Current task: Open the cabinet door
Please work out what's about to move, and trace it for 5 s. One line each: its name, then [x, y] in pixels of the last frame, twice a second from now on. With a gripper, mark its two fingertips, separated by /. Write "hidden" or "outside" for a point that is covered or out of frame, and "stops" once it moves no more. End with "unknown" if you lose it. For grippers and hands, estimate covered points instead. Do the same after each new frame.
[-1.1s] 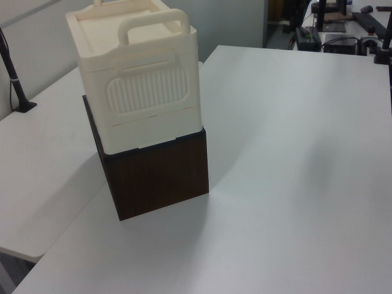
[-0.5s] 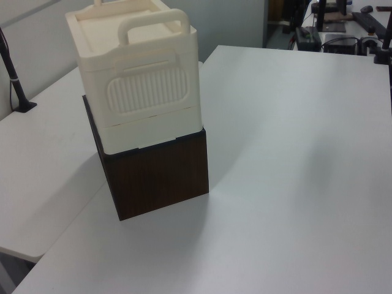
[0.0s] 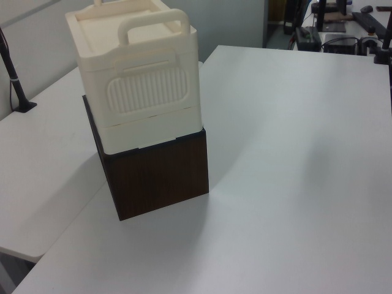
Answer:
cream plastic cabinet door: hidden hidden hidden hidden hidden hidden hidden hidden [192, 56] [203, 50] [208, 42]
black robot gripper: [288, 34]/[287, 27] [289, 40]/[288, 32] [266, 46]/[261, 35] [223, 55]/[218, 47] [203, 67]/[200, 59] [199, 67]/[197, 60] [197, 67]/[196, 60] [204, 65]/[203, 59] [219, 60]/[218, 55] [240, 51]/[239, 46] [247, 36]/[247, 31]

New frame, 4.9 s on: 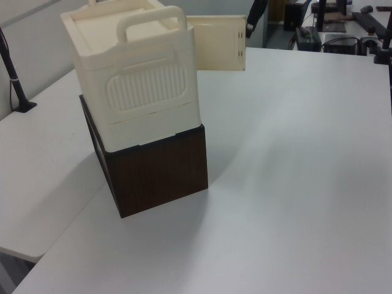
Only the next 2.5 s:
cream plastic cabinet door: [208, 43] [205, 37] [199, 32] [196, 30] stops
black robot gripper: [247, 37]/[247, 33] [247, 23]/[247, 19] [259, 12]/[258, 9] [280, 12]/[279, 8] [287, 29]/[286, 24] [286, 36]/[285, 29]

